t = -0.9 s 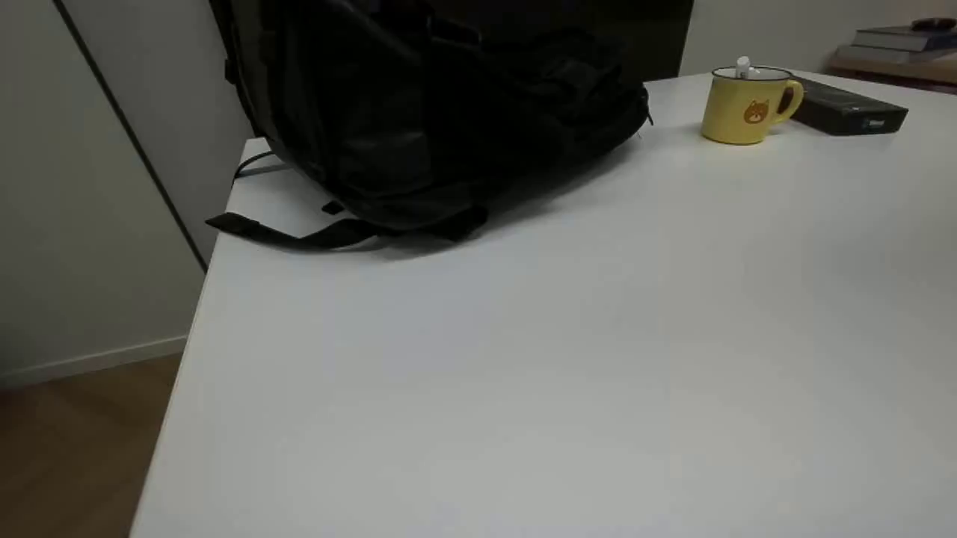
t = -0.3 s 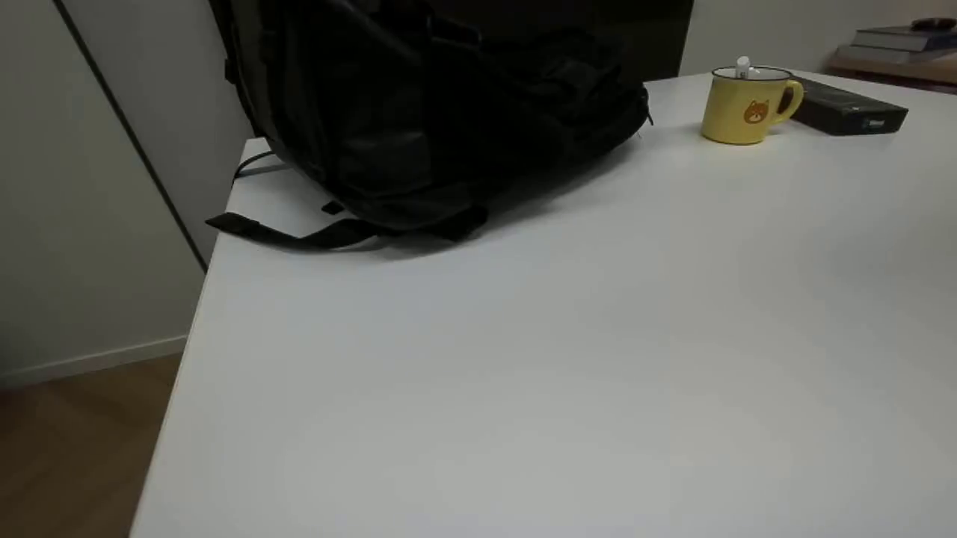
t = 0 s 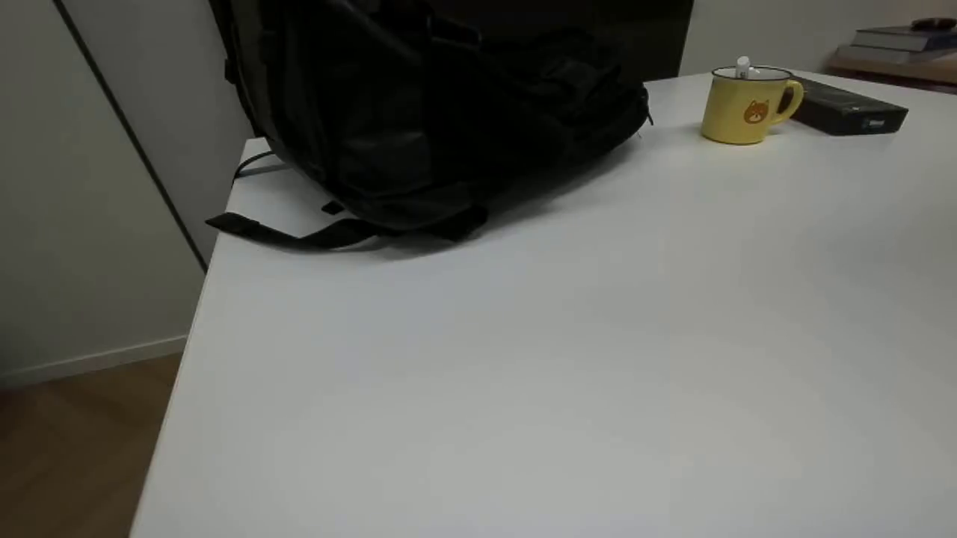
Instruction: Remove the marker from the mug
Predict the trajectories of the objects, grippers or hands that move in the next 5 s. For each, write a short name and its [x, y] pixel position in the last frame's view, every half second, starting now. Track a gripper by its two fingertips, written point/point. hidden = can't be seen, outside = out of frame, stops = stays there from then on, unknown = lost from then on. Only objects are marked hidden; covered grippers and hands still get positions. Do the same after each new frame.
black robot gripper: outside outside outside outside outside outside outside outside [858, 18]/[852, 2] [806, 40]/[803, 16] [750, 77]/[745, 56]

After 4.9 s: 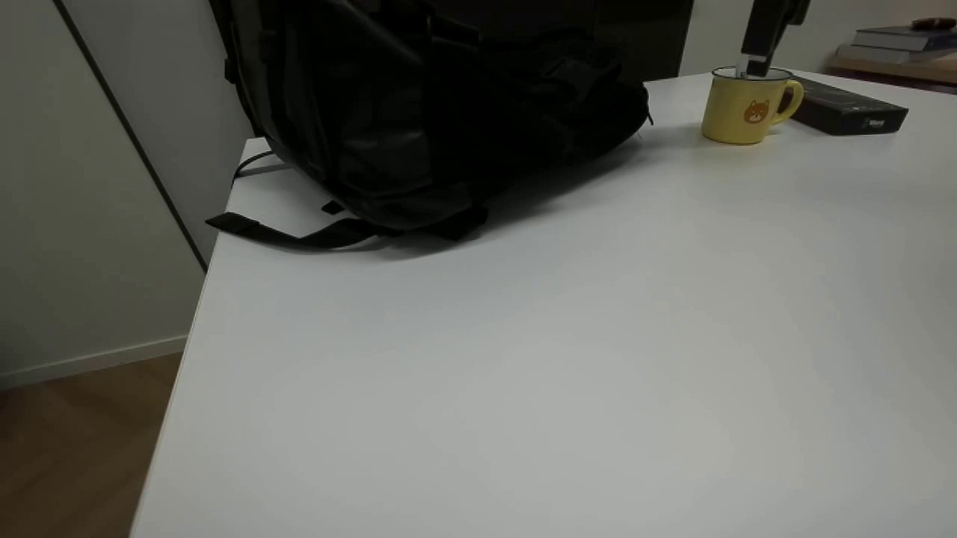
white marker with blue cap: [739, 97] [739, 97] [739, 97] hidden hidden [741, 95] [741, 81] [733, 40] [775, 2] hidden hidden
black robot gripper: [755, 73]/[751, 52] [717, 96]/[711, 80] [722, 84]/[715, 69] [742, 80]/[732, 67] [745, 75]/[735, 63] [749, 69]/[740, 61] [746, 52]/[740, 49] [731, 15]/[725, 12] outside outside outside

